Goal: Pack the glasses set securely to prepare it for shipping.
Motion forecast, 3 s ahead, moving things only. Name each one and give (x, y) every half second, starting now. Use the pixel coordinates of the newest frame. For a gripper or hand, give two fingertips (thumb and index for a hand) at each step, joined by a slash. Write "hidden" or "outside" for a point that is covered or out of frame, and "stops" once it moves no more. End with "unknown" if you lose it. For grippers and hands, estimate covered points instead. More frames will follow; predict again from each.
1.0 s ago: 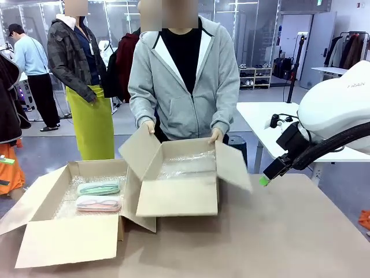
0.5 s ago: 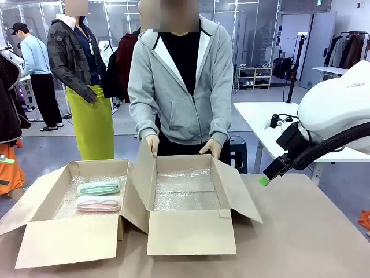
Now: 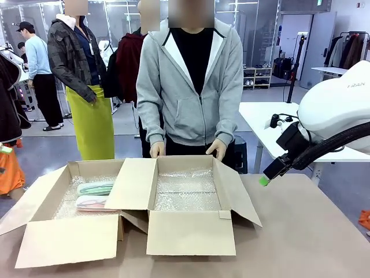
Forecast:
hand on the left: (162, 156)/(154, 158) (173, 159)/(166, 163) (196, 157)/(189, 162) (237, 149)/(229, 153) (242, 150)/(234, 155) (234, 158)/(225, 163) (242, 158)/(234, 163)
hand on the right: (207, 153)/(219, 160) (225, 150)/(230, 156) (235, 148)/(238, 153) outside outside outside outside
robot's left gripper: (11, 154)/(5, 172) (28, 133)/(18, 141) (65, 160)/(52, 154) (75, 164)/(63, 154) stops

